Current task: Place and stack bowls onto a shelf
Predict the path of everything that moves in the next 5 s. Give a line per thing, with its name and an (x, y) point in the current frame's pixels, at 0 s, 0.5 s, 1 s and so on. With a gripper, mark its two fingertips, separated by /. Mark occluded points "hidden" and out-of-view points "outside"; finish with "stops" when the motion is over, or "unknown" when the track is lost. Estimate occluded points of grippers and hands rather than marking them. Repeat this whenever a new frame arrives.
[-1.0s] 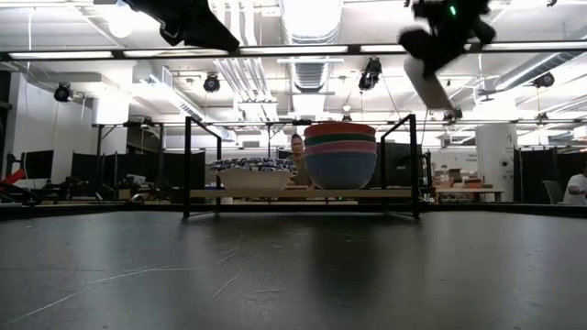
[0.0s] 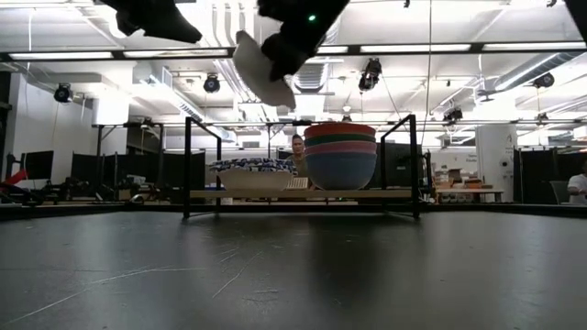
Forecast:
white scalloped shallow bowl: (264, 71) (257, 94) (253, 163) stops
left gripper: (196, 41)/(201, 36) (190, 42)/(194, 37) (191, 43)/(195, 38) (192, 47)/(197, 41) (192, 50)/(196, 44) (180, 51)/(183, 46) (166, 48)/(169, 43) (160, 34)/(160, 28) (144, 29)/(145, 23) (133, 40)/(135, 35) (132, 49)/(134, 44)
right gripper: (271, 81)/(277, 76) (262, 100)/(272, 97) (261, 121)/(267, 116) (279, 95)/(284, 96) (355, 70)/(359, 76) (418, 66)/(421, 71) (444, 43)/(445, 49) (466, 42)/(468, 48) (480, 43)/(482, 50) (474, 59)/(475, 65) (464, 73)/(465, 78)

